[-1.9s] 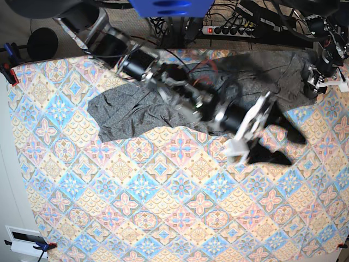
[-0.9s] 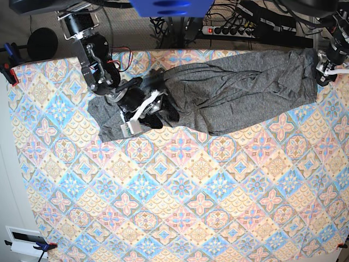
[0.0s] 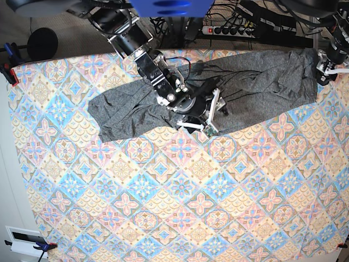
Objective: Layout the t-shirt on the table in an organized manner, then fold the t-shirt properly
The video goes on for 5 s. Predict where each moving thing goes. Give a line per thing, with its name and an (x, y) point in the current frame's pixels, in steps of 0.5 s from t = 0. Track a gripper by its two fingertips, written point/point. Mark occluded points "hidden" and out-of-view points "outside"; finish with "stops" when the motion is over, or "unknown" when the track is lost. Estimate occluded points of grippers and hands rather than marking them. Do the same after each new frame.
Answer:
robot's left gripper: (324, 73)/(319, 82) (324, 73)/(319, 82) (324, 73)/(319, 83) (329, 73)/(324, 82) (328, 74)/(323, 83) (329, 74)/(324, 84) (335, 75)/(331, 85) (341, 63)/(339, 72) (328, 61)/(325, 71) (332, 100)/(320, 103) (315, 103)/(307, 105)
robot's right gripper: (224, 111)/(209, 122) (223, 129)/(209, 139) (214, 125)/(210, 128) (214, 129)/(214, 129) (199, 98)/(199, 98) (195, 83)/(194, 83) (194, 94)/(186, 101) (197, 81)/(189, 88) (240, 79)/(234, 86) (193, 115)/(185, 121) (150, 116)/(141, 118)

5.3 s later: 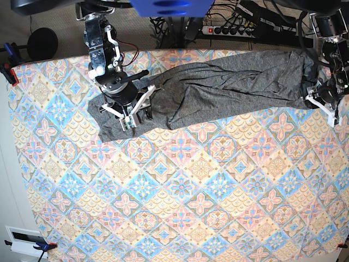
robot's left gripper: (316, 101)/(306, 103) (308, 106)/(308, 106) (317, 104)/(316, 104) (321, 104)/(312, 109) (308, 110)/(301, 113) (305, 103)/(298, 106) (297, 106)/(294, 107) (299, 101)/(298, 101) (298, 105)/(297, 105) (302, 88)/(301, 88) (304, 72)/(304, 72)

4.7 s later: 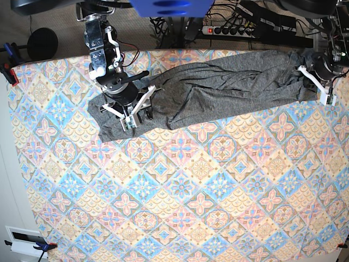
robot's left gripper: (305, 83)/(304, 83) (305, 66)/(304, 65) (310, 63)/(309, 63) (330, 57)/(315, 59) (324, 53)/(311, 55) (326, 70)/(314, 73) (309, 74)/(295, 74) (324, 67)/(310, 68) (319, 66)/(306, 69) (306, 69)/(293, 72) (298, 72)/(285, 74)

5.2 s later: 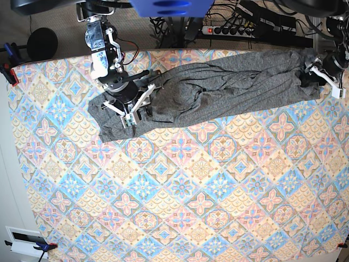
grey t-shirt: (208, 91) (208, 91) (208, 91) (196, 93) (183, 95) (175, 97) (175, 99) (174, 102) (181, 102) (186, 102) (179, 102)
robot's left gripper: (299, 70)/(286, 71) (298, 60)/(285, 61) (298, 58)/(285, 59) (290, 58)/(289, 58) (241, 52)/(240, 52) (240, 58)/(239, 57) (263, 72)/(262, 71) (230, 102)/(229, 101) (261, 115)/(260, 113) (278, 114)/(277, 113) (223, 122)/(222, 121)
robot's right gripper: (150, 112)/(142, 115) (150, 109)/(141, 111) (150, 109)/(141, 112) (150, 109)/(141, 111) (150, 109)/(142, 112) (149, 112)/(140, 114) (150, 112)/(141, 115) (150, 112)/(141, 114) (150, 112)/(141, 115) (150, 112)/(141, 114) (137, 115)/(129, 117)

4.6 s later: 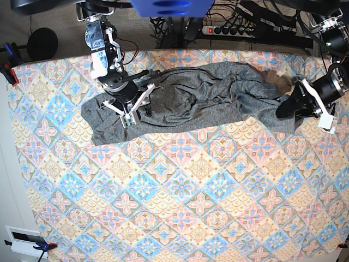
grey t-shirt: (187, 102) (177, 102) (168, 103) (163, 104) (176, 102) (175, 101) (165, 102) stops
robot's left gripper: (278, 114)/(276, 113) (205, 124)/(204, 122) (186, 114)/(185, 112) (210, 115)/(210, 114) (256, 99)/(255, 98) (259, 98)/(258, 97) (212, 108)/(211, 107) (193, 116)/(191, 115) (171, 111)/(163, 109) (213, 118)/(208, 118) (220, 107)/(220, 107)
robot's right gripper: (150, 111)/(141, 114) (136, 116)/(128, 117) (136, 115)/(128, 117) (137, 114)/(128, 116) (136, 112)/(128, 114) (137, 112)/(128, 114) (137, 112)/(128, 114) (137, 110)/(128, 112) (137, 110)/(129, 112) (137, 110)/(128, 112) (140, 131)/(139, 131)

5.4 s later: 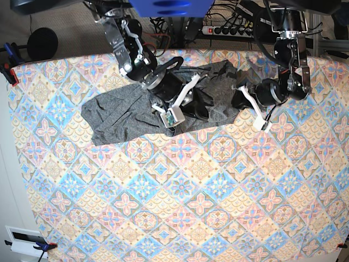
robot's left gripper: (232, 104)/(232, 104) (232, 103)/(231, 103) (232, 104)/(231, 104) (232, 104)/(231, 104) (231, 104)/(231, 104) (232, 104)/(231, 104) (232, 104)/(231, 103) (231, 99)/(231, 99) (232, 96)/(232, 96) (231, 93)/(231, 93) (231, 92)/(230, 91)
robot's right gripper: (204, 114)/(204, 114) (203, 104)/(203, 104) (181, 96)/(181, 96) (162, 102)/(162, 102) (163, 110)/(163, 110) (195, 93)/(195, 93) (157, 90)/(157, 90) (107, 129)/(103, 130) (92, 113)/(84, 113) (85, 123)/(78, 120) (89, 121)/(82, 119)

